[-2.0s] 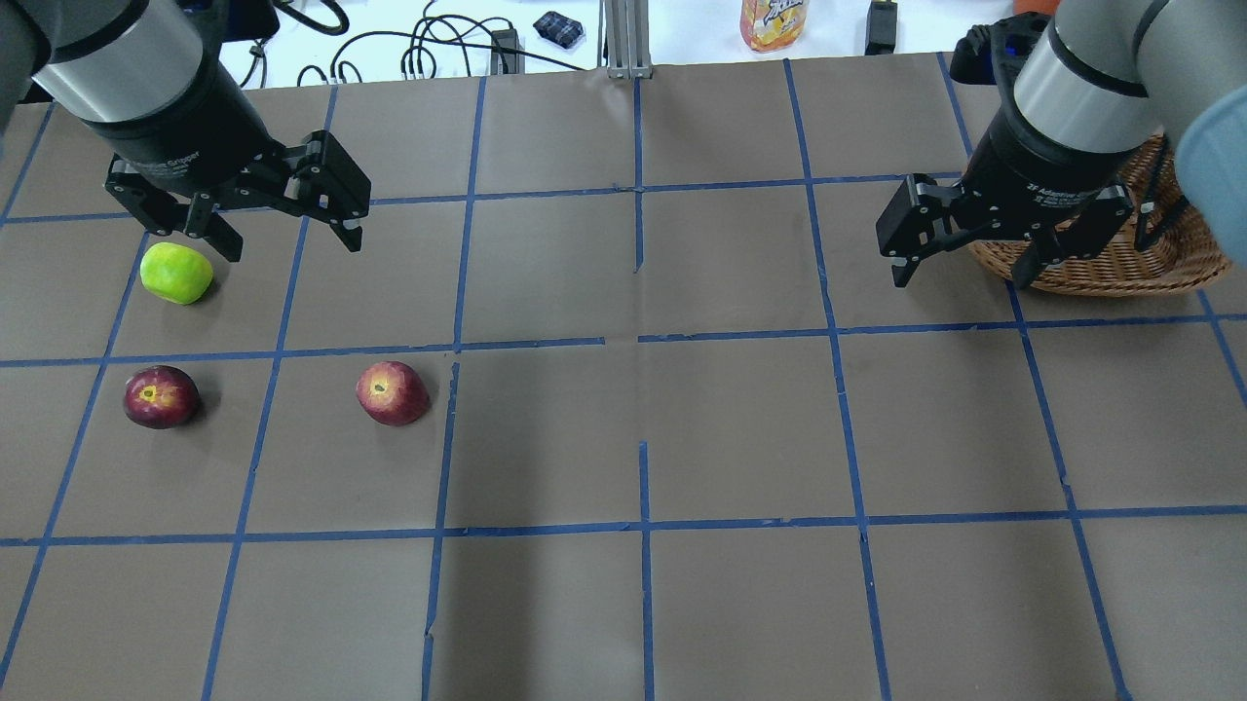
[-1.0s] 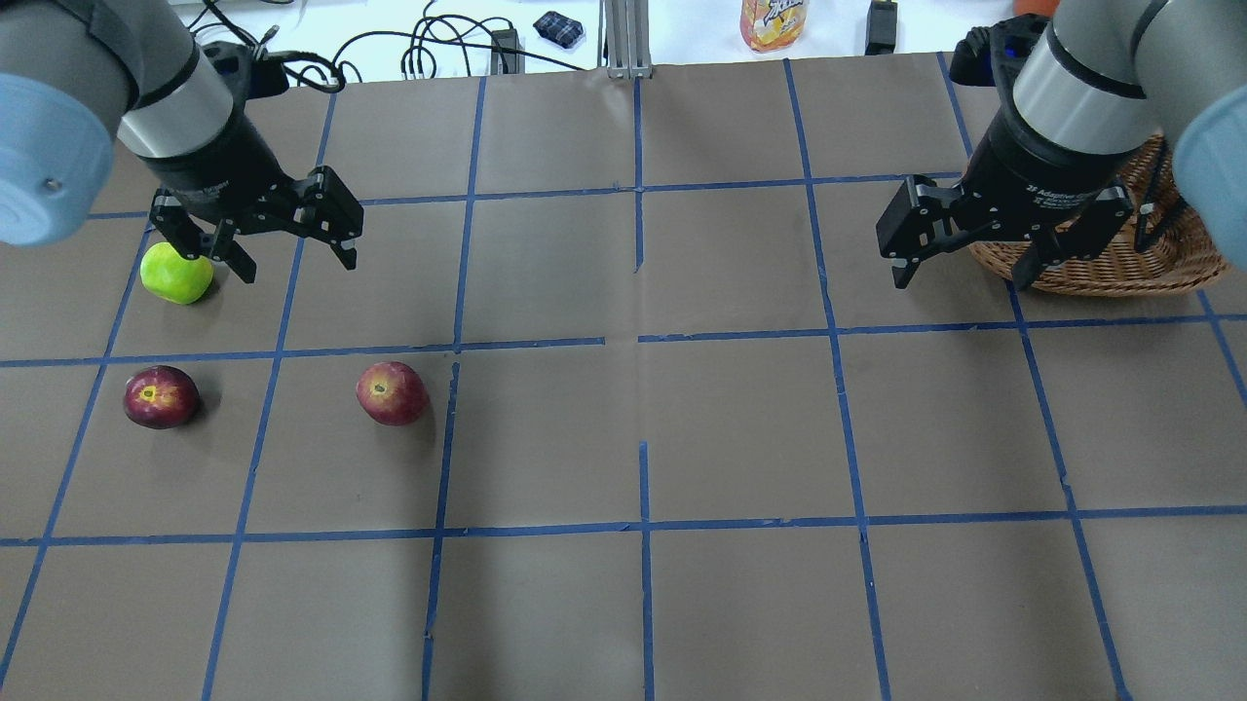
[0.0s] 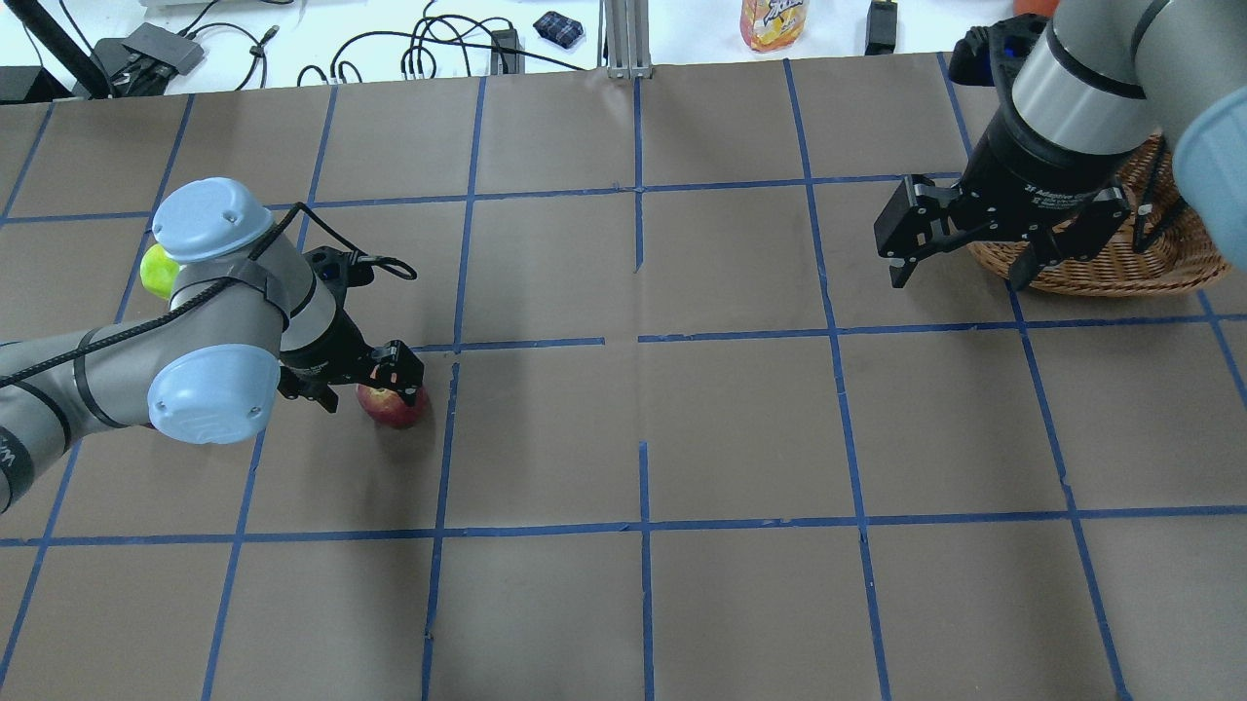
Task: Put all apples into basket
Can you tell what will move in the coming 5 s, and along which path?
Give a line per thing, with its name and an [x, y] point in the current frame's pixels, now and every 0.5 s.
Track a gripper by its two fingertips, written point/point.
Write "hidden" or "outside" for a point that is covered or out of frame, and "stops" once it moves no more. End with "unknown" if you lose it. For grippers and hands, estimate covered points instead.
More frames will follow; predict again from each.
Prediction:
red apple: [392, 395] [410, 374] [429, 354] [476, 339] [554, 330] [633, 322] stops
robot's left gripper: [339, 405]/[410, 399] [354, 403]/[422, 397] [368, 381]/[420, 376] [482, 322]/[534, 308] [615, 324]/[665, 309] [579, 304]/[647, 289] [361, 245]/[433, 231] [136, 309]/[210, 307] [78, 380]/[147, 376] [103, 377]/[168, 367] [138, 392]/[200, 380]
robot's right gripper: [898, 279]/[1008, 282] [898, 279]/[1007, 282] [898, 279]/[1007, 282] [898, 278]/[1007, 282] [898, 280]/[1007, 283] [893, 281]/[1000, 285] [864, 256]/[963, 261] [731, 262]/[816, 267] [634, 291]/[708, 300] [610, 307]/[679, 314] [607, 310]/[674, 317]

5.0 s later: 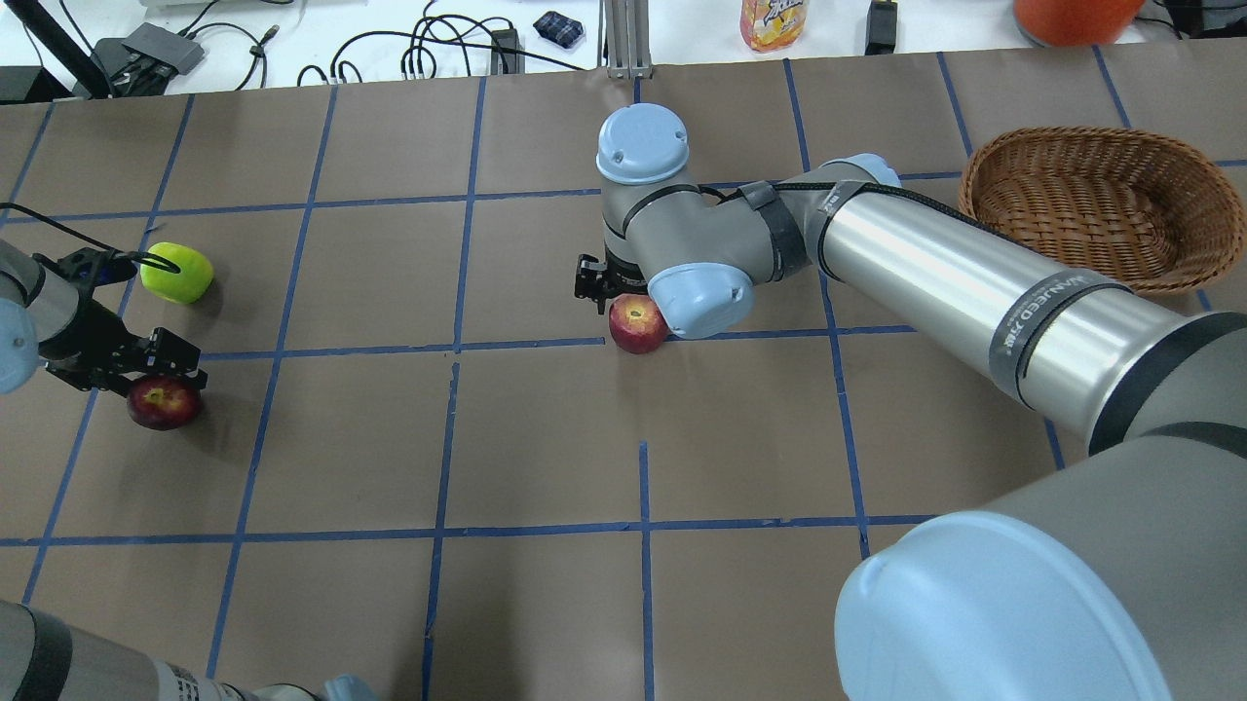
red apple: [637, 321] [668, 297] [739, 243] [929, 184] [1112, 187] [1163, 205] [1157, 210] [1146, 210] [1146, 210] [1146, 210] hidden
dark red apple: [164, 397] [180, 383] [225, 349] [397, 313] [553, 291] [626, 300] [639, 302] stops
robot's left gripper: [140, 394]/[203, 383] [129, 401]/[187, 397] [166, 361]/[223, 361] [379, 313]/[437, 309] [542, 290]/[599, 279] [603, 307]/[659, 297] [567, 231]/[635, 213] [361, 149]/[434, 135] [186, 207]/[251, 211] [114, 254]/[171, 262] [136, 263]/[189, 272]
robot's right gripper: [608, 310]/[674, 317] [616, 310]/[671, 315] [675, 248]/[732, 257] [900, 172]/[968, 176] [1097, 176]/[1166, 172] [1133, 201]/[1196, 192] [1130, 204]/[1192, 195] [1128, 198]/[1206, 186] [1019, 175]/[1100, 170] [771, 208]/[850, 215] [651, 251]/[725, 265]

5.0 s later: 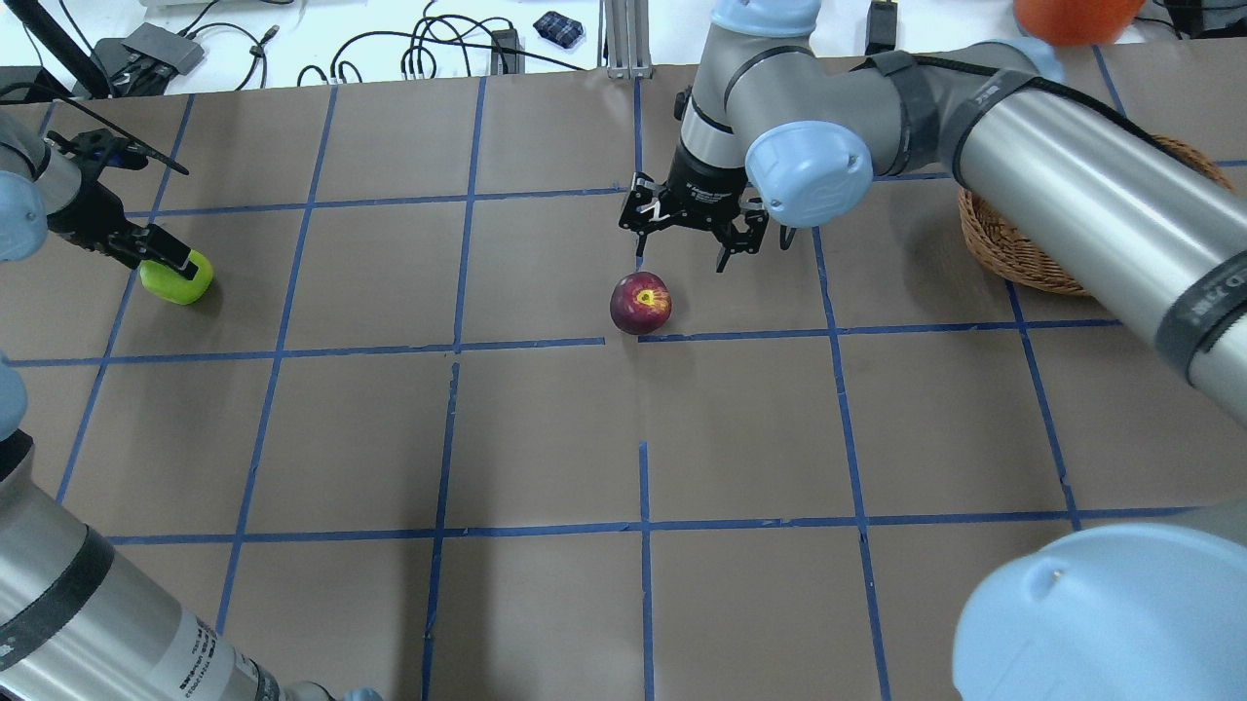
dark red apple: [639, 302] [639, 302] [639, 302] [646, 293] [705, 270] [847, 239] [989, 209] [1094, 190] [1096, 200] [1098, 210] [1099, 213]
green apple: [175, 273] [175, 271] [219, 256] [315, 243] [407, 248] [490, 271] [573, 294] [633, 311] stops
robot's left gripper: [138, 264]/[190, 273] [150, 266]/[199, 276] [189, 254]/[238, 255] [303, 243]/[356, 230] [397, 241]/[452, 223] [547, 264]/[605, 248] [589, 299]/[648, 288] [593, 307]/[660, 294] [520, 239]/[593, 223] [305, 220]/[393, 211] [218, 229]/[319, 222]
robot's right gripper: [644, 253]/[717, 268] [612, 274]/[680, 290] [613, 289]/[679, 304] [615, 300]/[674, 313] [663, 246]/[721, 263] [887, 169]/[953, 179] [1044, 167]/[1113, 168] [1066, 192]/[1130, 190] [1064, 211]/[1127, 208] [1068, 214]/[1144, 207] [1001, 166]/[1082, 163]

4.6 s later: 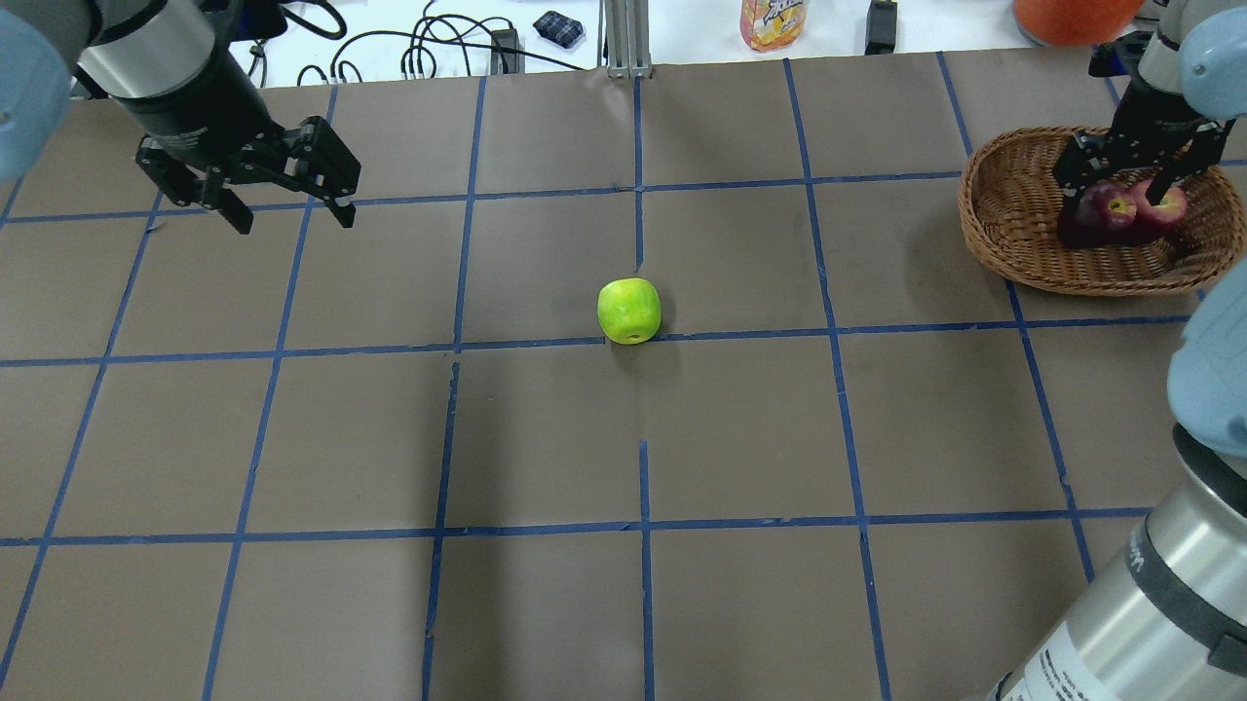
green apple: [629, 310] [629, 310] [629, 310] [629, 310] [629, 310] [629, 305] [640, 287] [811, 216] [1013, 177] [1046, 202] [1043, 211]
robot's left gripper: [264, 225]/[356, 218] [222, 229]/[323, 220] [253, 232]/[356, 222] [245, 228]/[350, 219] [240, 228]/[347, 218] [243, 228]/[350, 218] [244, 226]/[350, 216] [244, 227]/[350, 216] [245, 227]/[349, 218] [232, 230]/[337, 218] [233, 236]/[338, 224]
robot's right gripper: [1070, 208]/[1147, 201] [940, 160]/[1020, 162] [729, 205]/[805, 215] [631, 259]/[702, 269] [595, 295]/[665, 301] [590, 310]/[656, 314] [606, 287]/[665, 292] [773, 191]/[838, 204] [977, 171]/[1047, 180] [1006, 199]/[1074, 207] [1007, 204]/[1073, 208]

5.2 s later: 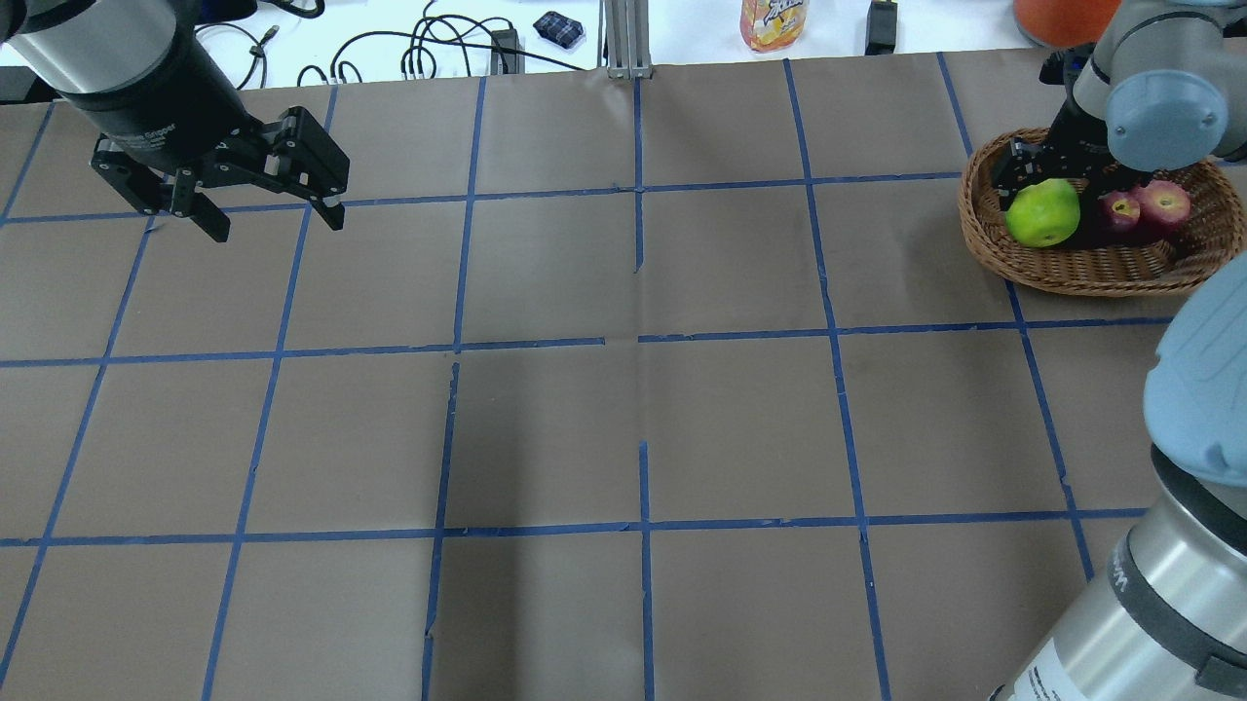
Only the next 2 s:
green apple: [1042, 212] [1031, 223] stops
robot's right gripper: [1008, 205]/[1078, 207] [1020, 197]/[1099, 199] [1062, 190]/[1167, 196] [974, 226]/[1081, 241] [901, 242]/[1007, 252]

